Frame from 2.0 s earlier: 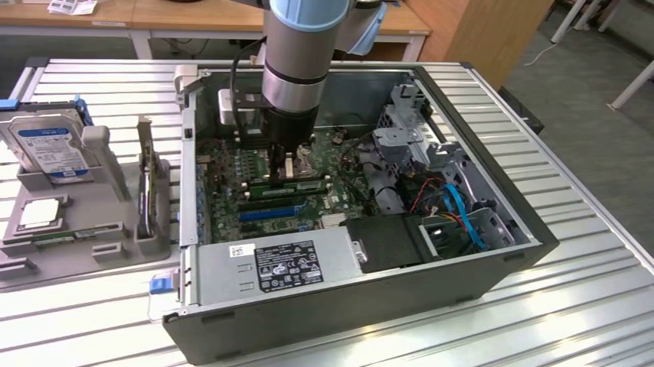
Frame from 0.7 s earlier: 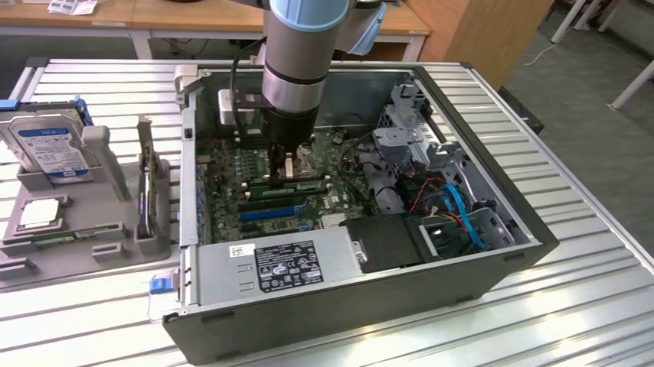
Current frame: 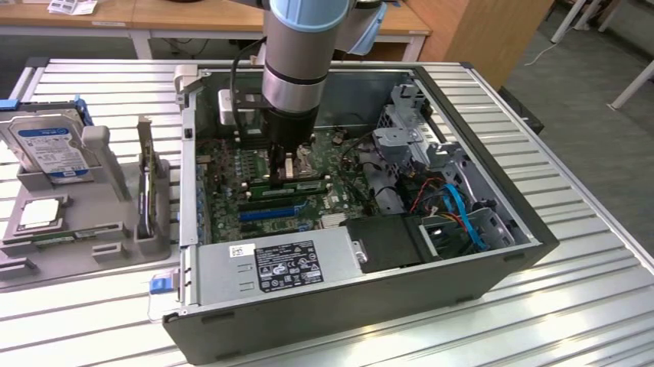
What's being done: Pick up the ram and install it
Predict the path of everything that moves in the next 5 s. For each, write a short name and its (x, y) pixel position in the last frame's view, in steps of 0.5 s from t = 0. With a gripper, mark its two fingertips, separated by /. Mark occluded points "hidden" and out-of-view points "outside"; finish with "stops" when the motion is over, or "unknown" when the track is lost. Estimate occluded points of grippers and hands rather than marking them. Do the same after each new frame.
black robot gripper: (277, 188)/(277, 183) (277, 186)/(277, 183) (277, 185)/(277, 181) (277, 182)/(277, 179) (277, 179)/(277, 176) (277, 176)/(277, 173) (277, 173)/(277, 170) (278, 169)/(278, 166) (278, 165)/(278, 162) (278, 161)/(278, 158) (278, 157)/(278, 154)

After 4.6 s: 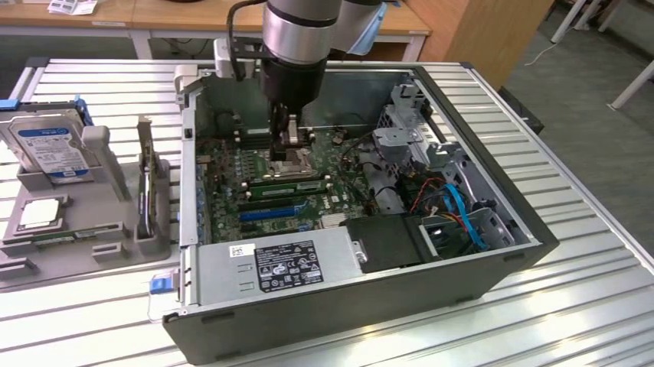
black robot gripper: (278, 160)/(278, 157) (278, 157)/(278, 154) (278, 155)/(278, 152) (278, 154)/(278, 151) (279, 153)/(279, 150) (279, 152)/(279, 149) (279, 152)/(279, 149) (280, 152)/(280, 149) (283, 151)/(283, 148) (288, 150)/(288, 147) (294, 150)/(294, 147)

